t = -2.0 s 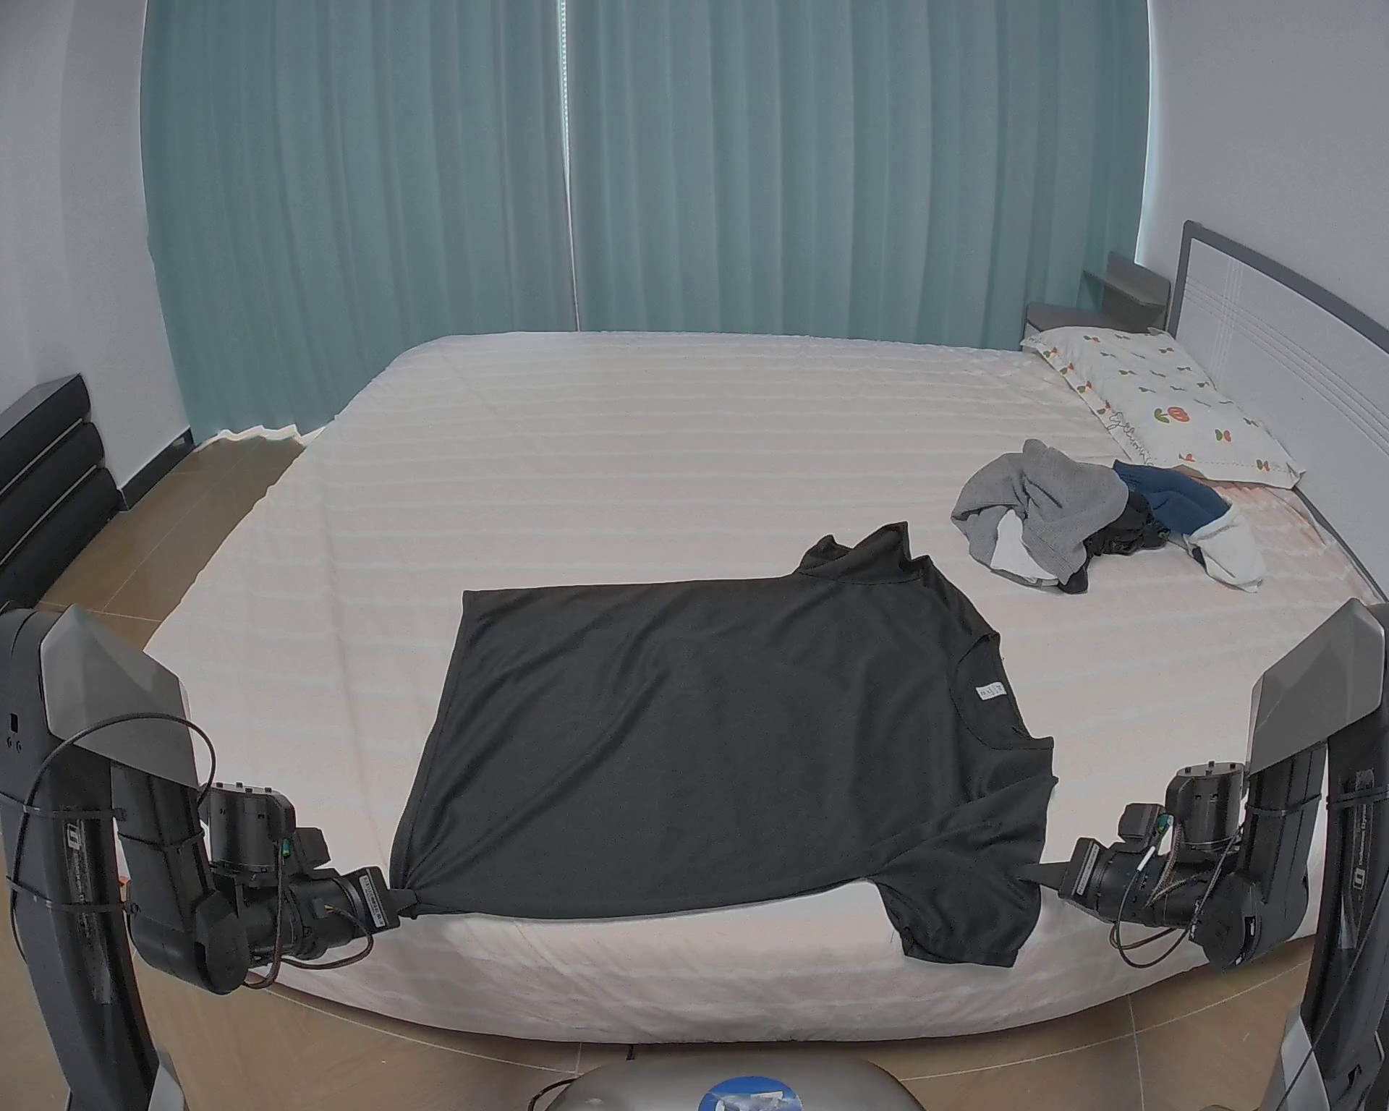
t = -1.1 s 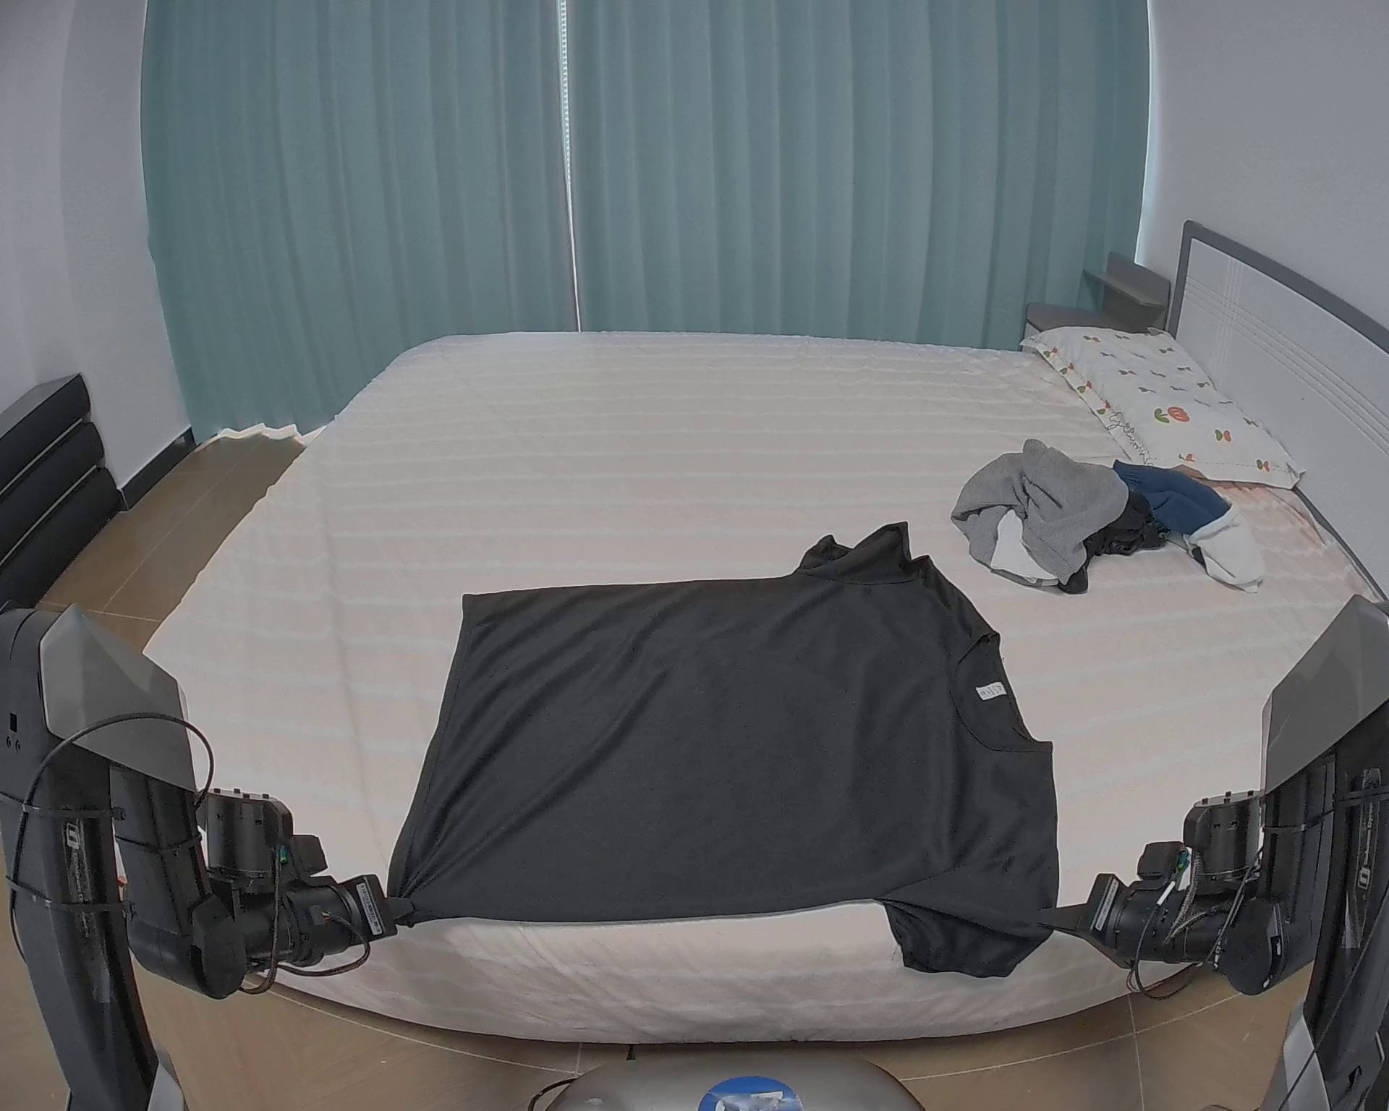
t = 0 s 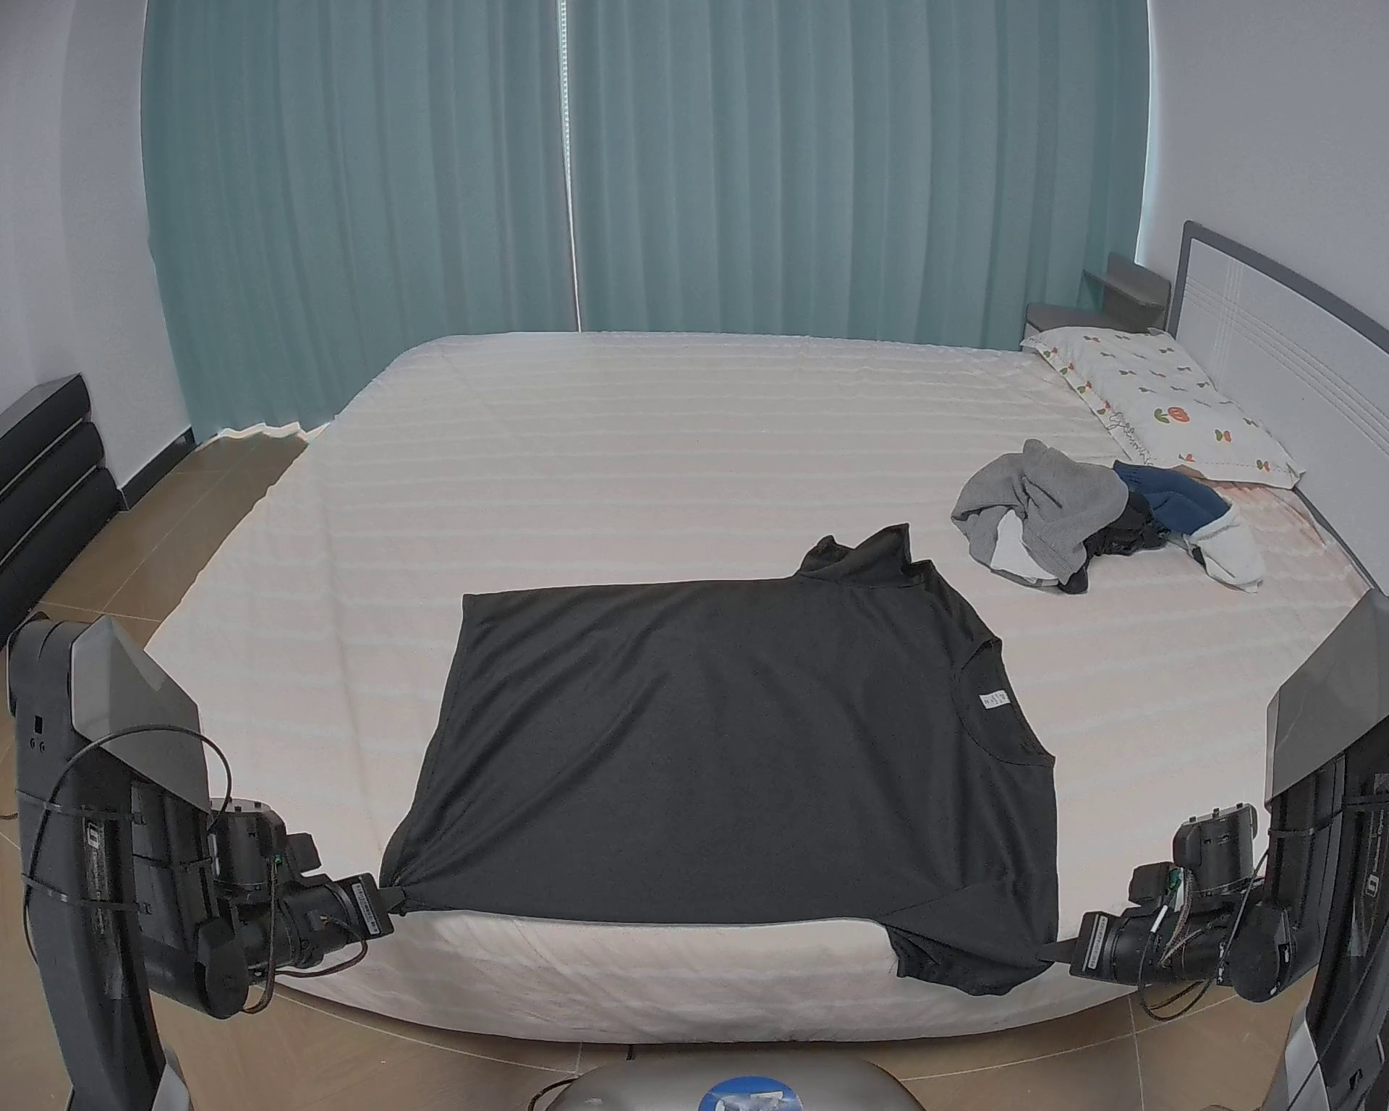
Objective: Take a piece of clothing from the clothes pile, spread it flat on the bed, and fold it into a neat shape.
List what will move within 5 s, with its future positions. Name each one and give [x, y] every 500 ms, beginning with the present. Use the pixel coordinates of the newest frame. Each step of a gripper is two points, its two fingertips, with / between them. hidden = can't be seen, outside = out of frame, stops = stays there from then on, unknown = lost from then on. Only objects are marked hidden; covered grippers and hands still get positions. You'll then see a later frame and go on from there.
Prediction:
black T-shirt: [742, 753] [741, 773] [740, 792] [742, 784] [745, 772] [749, 753] [749, 743] [748, 740] stops
robot's left gripper: [394, 895]/[398, 894] [384, 919]/[389, 918] [371, 939]/[377, 939] [369, 954]/[374, 954] [367, 872]/[372, 871] [377, 804]/[382, 802] [368, 784]/[373, 782] [378, 783]/[383, 781] [396, 761]/[401, 759] [395, 757]/[399, 755] [384, 758]/[389, 756]
robot's right gripper: [1045, 946]/[1048, 947] [1063, 954]/[1066, 955] [1072, 979]/[1076, 979] [1079, 973]/[1083, 972] [1087, 874]/[1090, 874] [1070, 794]/[1074, 795] [1084, 771]/[1087, 772] [1097, 773]/[1101, 774] [1057, 731]/[1060, 732] [1062, 707]/[1065, 708] [1087, 724]/[1090, 725]

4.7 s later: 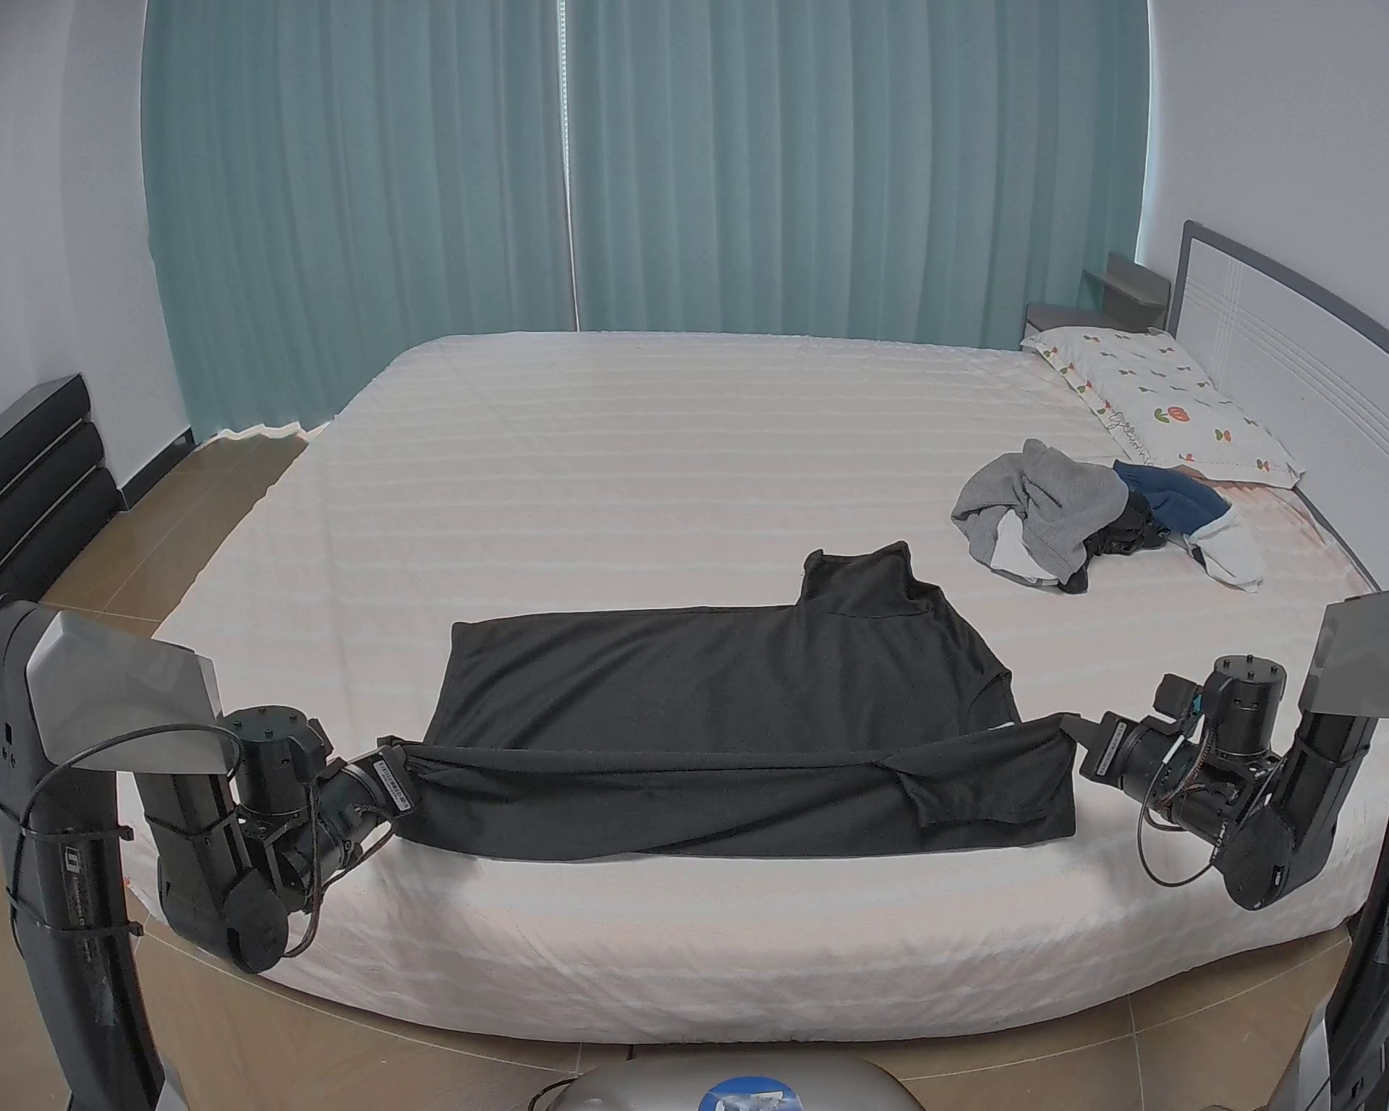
black T-shirt: [749, 731] [749, 729] [750, 726] [747, 724] [748, 723] [748, 723] [745, 723] [743, 723] [742, 723] [742, 723] [742, 781]
robot's left gripper: [391, 755]/[396, 753] [384, 748]/[389, 746] [398, 737]/[403, 735] [387, 737]/[392, 735] [393, 740]/[398, 737] [404, 732]/[408, 731] [421, 723]/[426, 721] [430, 728]/[434, 726] [388, 743]/[459, 706] [367, 720]/[427, 666] [369, 727]/[429, 674]
robot's right gripper: [1072, 712]/[1075, 713] [1088, 723]/[1091, 724] [1060, 699]/[1063, 700] [1038, 683]/[1041, 684] [1044, 676]/[1048, 677] [1052, 681]/[1055, 682] [1022, 680]/[1026, 681] [1001, 691]/[1004, 692] [989, 664]/[1037, 704] [1008, 661]/[1039, 720] [1009, 669]/[1037, 729]

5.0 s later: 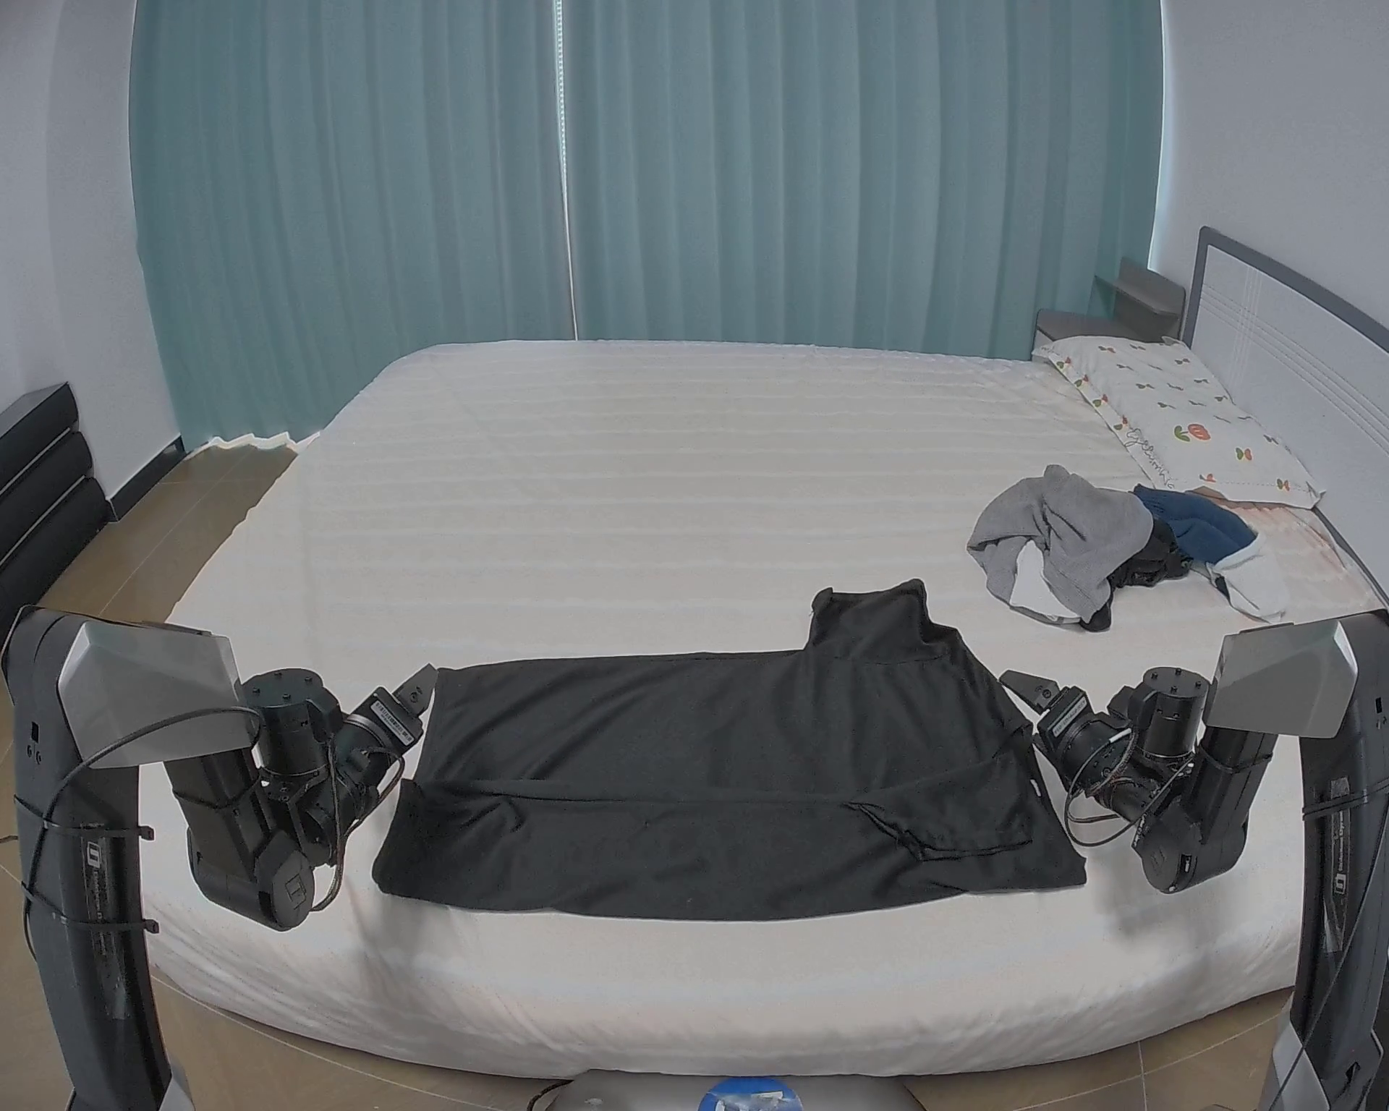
black T-shirt: [742, 781] [742, 809] stops
robot's left gripper: [369, 727]/[429, 674] [381, 781]/[445, 730] [377, 824]/[447, 772] [383, 833]/[455, 782] [403, 830]/[450, 796] [413, 799]/[417, 795] [402, 791]/[405, 788] [405, 800]/[408, 796] [406, 801]/[409, 797] [406, 801]/[409, 797] [398, 789]/[402, 785]
robot's right gripper: [1009, 669]/[1037, 729] [1006, 675]/[1035, 734] [1001, 686]/[1032, 744] [1000, 690]/[1030, 748] [999, 690]/[1030, 748] [1000, 690]/[1035, 744] [1001, 688]/[1039, 739] [987, 722]/[1034, 758] [976, 752]/[1027, 779] [1002, 777]/[1011, 781] [1023, 758]/[1026, 759]

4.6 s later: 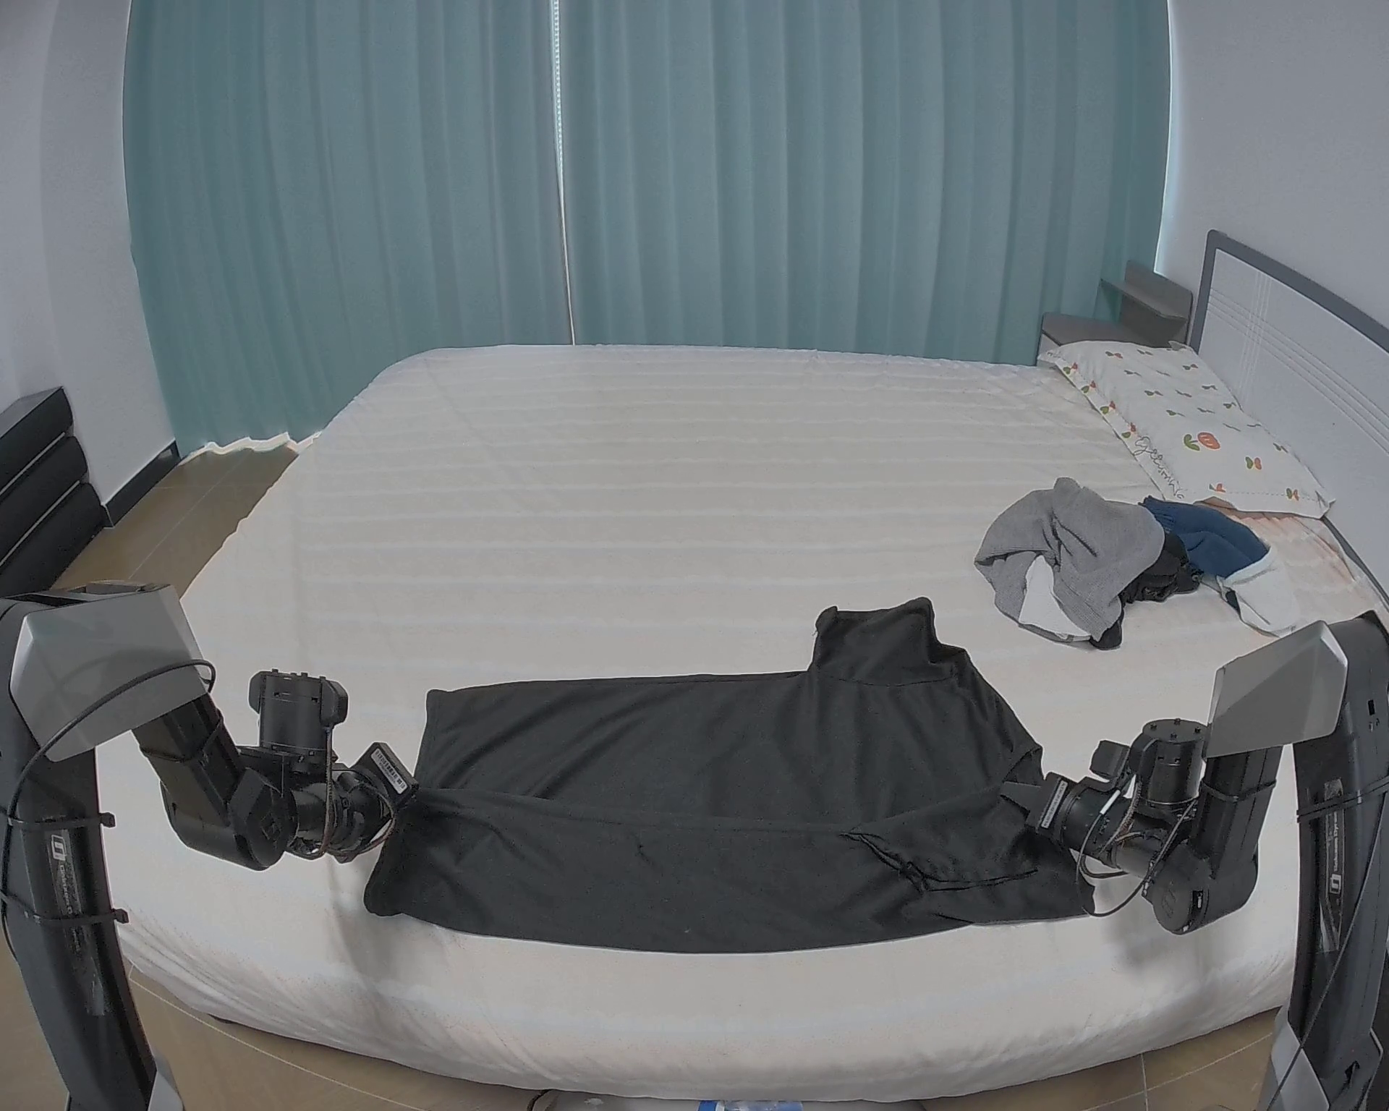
robot's left gripper: [405, 801]/[409, 797] [395, 785]/[399, 781] [363, 795]/[367, 791] [342, 831]/[345, 828] [335, 863]/[340, 860] [335, 891]/[340, 888] [359, 845]/[363, 842] [389, 811]/[392, 808] [395, 803]/[398, 800] [401, 801]/[404, 797] [407, 797]/[410, 793]
robot's right gripper: [1009, 778]/[1012, 779] [1029, 761]/[1032, 762] [1075, 758]/[1078, 760] [1107, 782]/[1109, 783] [1108, 844]/[1111, 845] [1117, 872]/[1120, 873] [1096, 823]/[1099, 824] [1052, 748]/[1055, 751] [1040, 760]/[1042, 762] [1039, 737]/[1041, 740] [1033, 752]/[1035, 755]

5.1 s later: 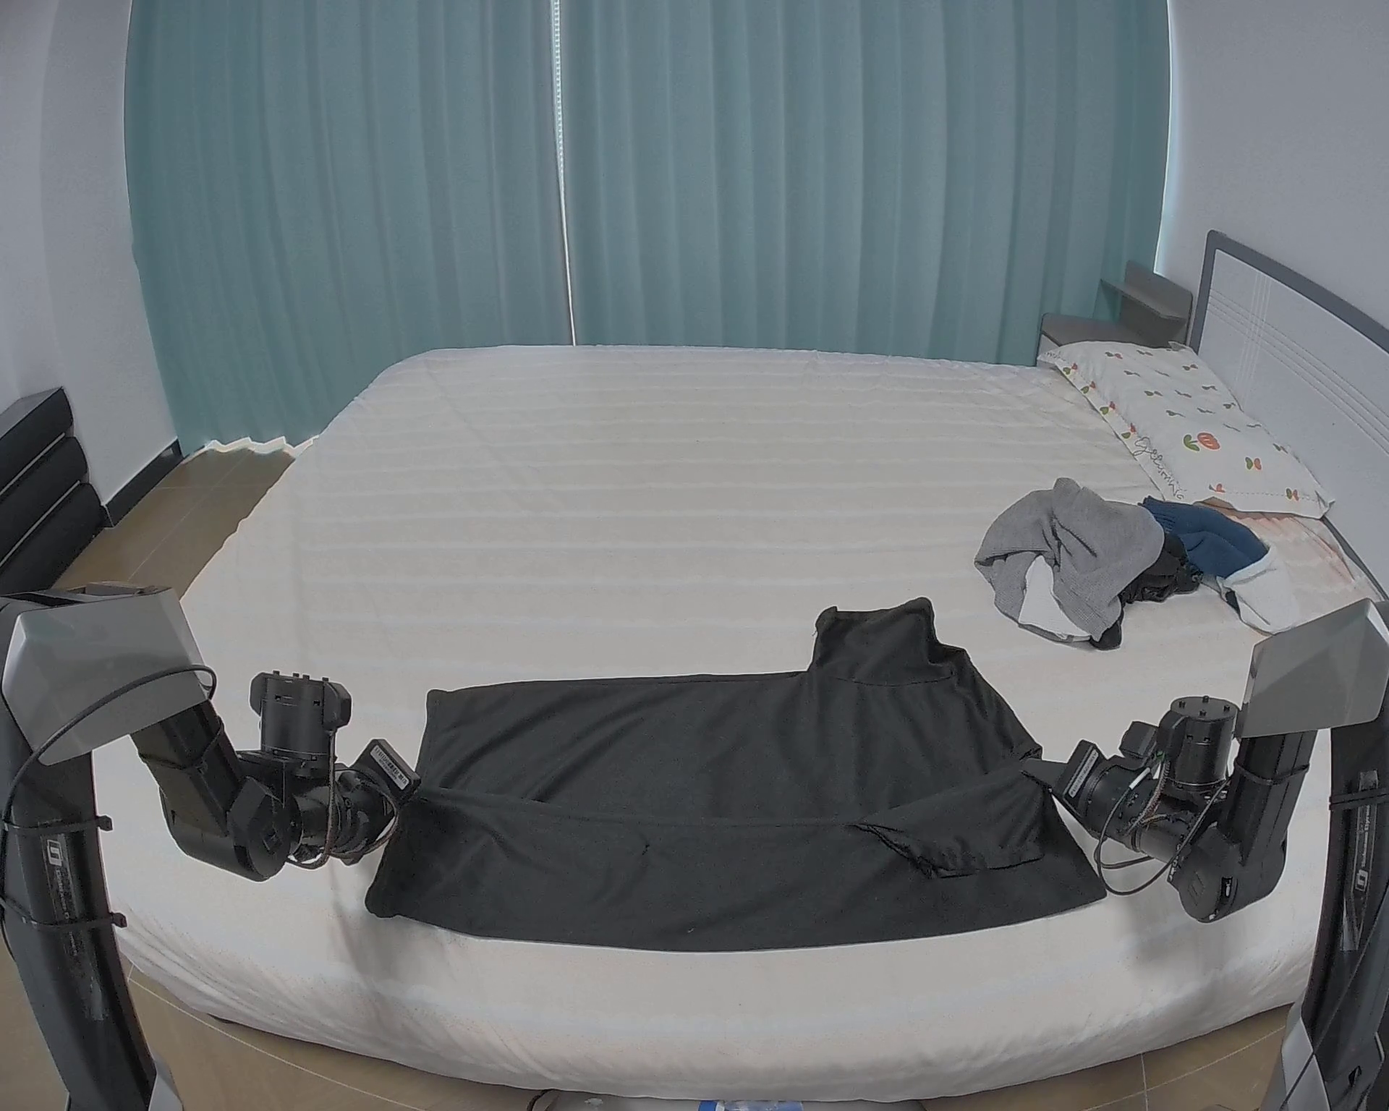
robot's left gripper: [409, 798]/[412, 793] [383, 832]/[439, 766] [371, 829]/[424, 759] [367, 814]/[412, 738] [366, 804]/[411, 728] [366, 740]/[420, 671] [402, 696]/[465, 652] [420, 713]/[466, 677] [429, 681]/[432, 679] [417, 681]/[420, 678] [410, 681]/[414, 678]
robot's right gripper: [1032, 756]/[1034, 758] [1010, 747]/[1047, 785] [1043, 708]/[1077, 760] [1054, 707]/[1082, 766] [1046, 724]/[1074, 782] [1038, 734]/[1067, 791] [1032, 740]/[1062, 797] [1029, 740]/[1059, 797] [1029, 717]/[1060, 773] [985, 641]/[1038, 680] [928, 622]/[993, 641]

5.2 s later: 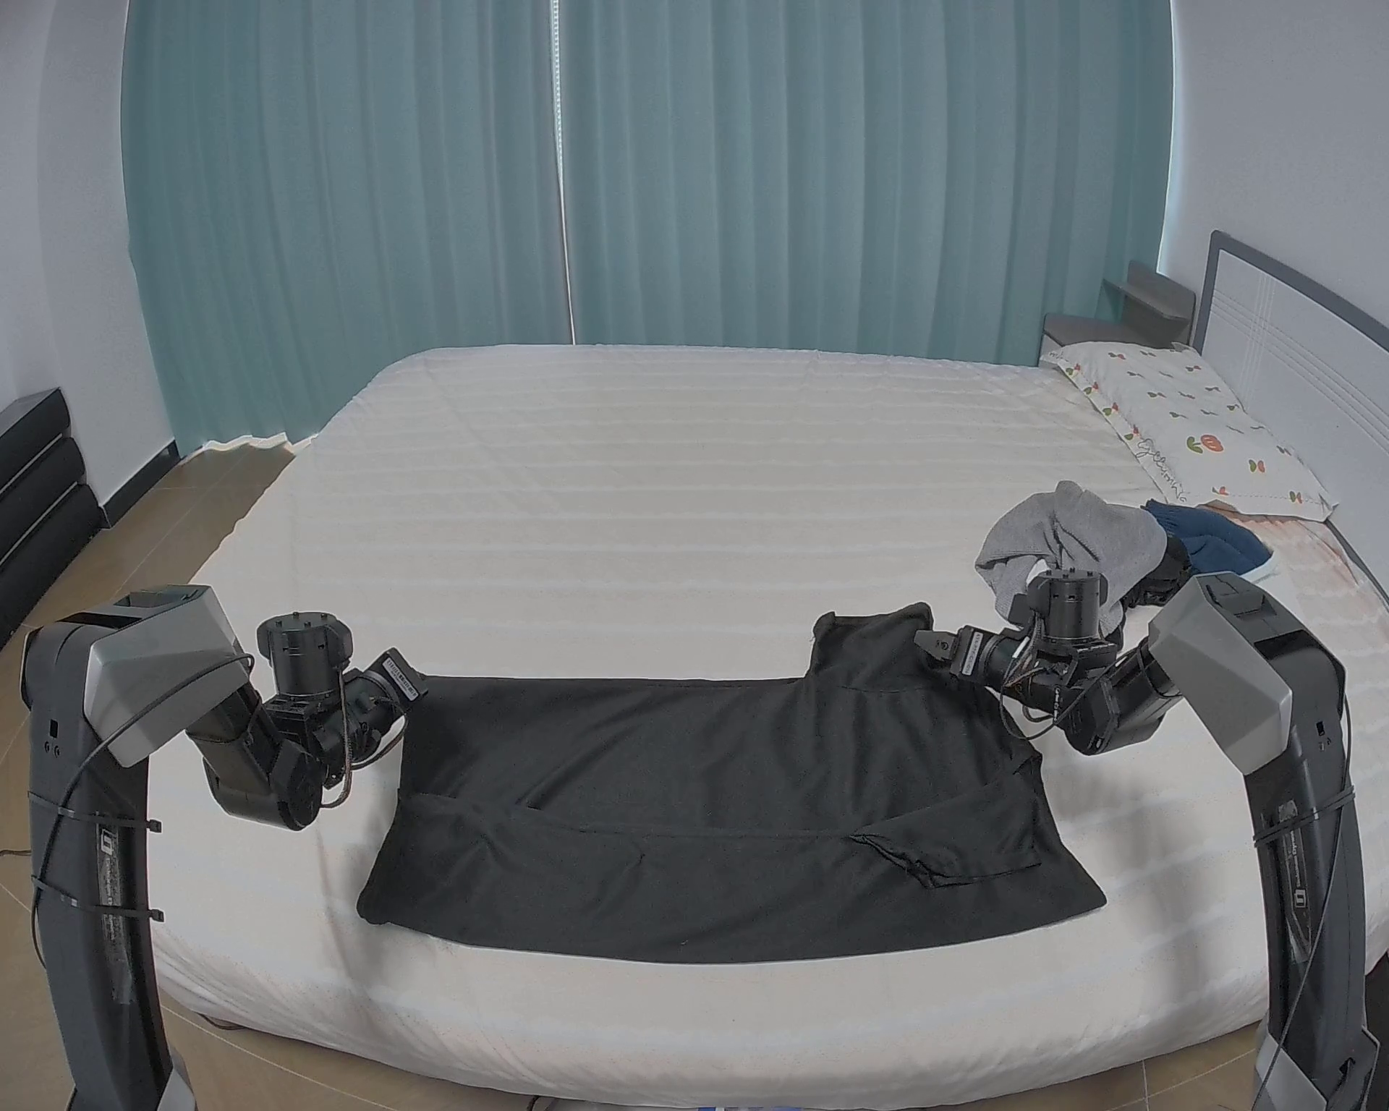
black T-shirt: [734, 809] [735, 808] [733, 796] [729, 786] [727, 790] [727, 793] [727, 799] [730, 814] [732, 828] [734, 840] [734, 840]
robot's left gripper: [410, 679]/[413, 676] [410, 678]/[413, 675] [398, 670]/[401, 667] [380, 653]/[383, 650] [379, 661]/[382, 658] [372, 653]/[375, 650] [369, 670]/[372, 668] [358, 733]/[362, 732] [362, 803]/[366, 802] [334, 827]/[403, 812] [320, 786]/[389, 753]
robot's right gripper: [924, 628]/[989, 646] [965, 647]/[968, 648] [988, 603]/[991, 605] [998, 591]/[1000, 593] [997, 607]/[1000, 609] [1016, 601]/[1018, 603] [1014, 632]/[1017, 633] [1026, 698]/[1028, 699] [1032, 748]/[1035, 749] [1019, 753]/[1053, 764] [1005, 668]/[1048, 713]

